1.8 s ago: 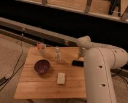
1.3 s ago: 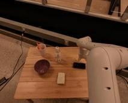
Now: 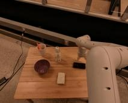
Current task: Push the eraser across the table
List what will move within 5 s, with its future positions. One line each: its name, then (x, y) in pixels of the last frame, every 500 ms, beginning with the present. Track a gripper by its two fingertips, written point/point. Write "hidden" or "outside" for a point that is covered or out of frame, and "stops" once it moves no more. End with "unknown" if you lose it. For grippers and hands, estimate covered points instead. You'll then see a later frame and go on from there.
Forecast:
black eraser: (79, 66) (79, 66) (79, 66) (79, 66) (79, 66) (79, 67) (79, 68) (78, 70) (78, 73) (77, 75) (75, 78)
robot's right gripper: (77, 62)/(86, 62) (75, 61)/(85, 61) (77, 62)/(83, 62) (79, 62)/(80, 62) (80, 63)/(80, 63) (80, 64)/(81, 64) (80, 66)/(80, 66) (79, 68)/(80, 68) (79, 70)/(79, 71) (77, 74)/(78, 74) (76, 77)/(77, 77)

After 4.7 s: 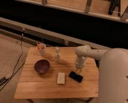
black eraser: (76, 77) (75, 79) (75, 79) (75, 79) (75, 79) (75, 79) (75, 79) (75, 82) (74, 86) (74, 91) (73, 96)
robot's right gripper: (77, 76)/(78, 76) (76, 78)/(77, 78) (76, 80)/(77, 80) (76, 75)/(77, 75) (76, 71)/(77, 71) (75, 72)/(76, 72) (75, 75)/(76, 75) (75, 78)/(76, 78) (75, 82)/(75, 82) (74, 87)/(75, 87) (74, 93)/(74, 93)

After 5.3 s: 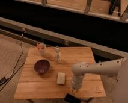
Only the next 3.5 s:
robot's right gripper: (73, 97)/(74, 97) (72, 99)/(75, 99) (71, 94)/(77, 95) (71, 94)/(77, 95) (71, 94)/(77, 95) (71, 94)/(77, 95) (71, 94)/(77, 95) (69, 93)/(79, 95)

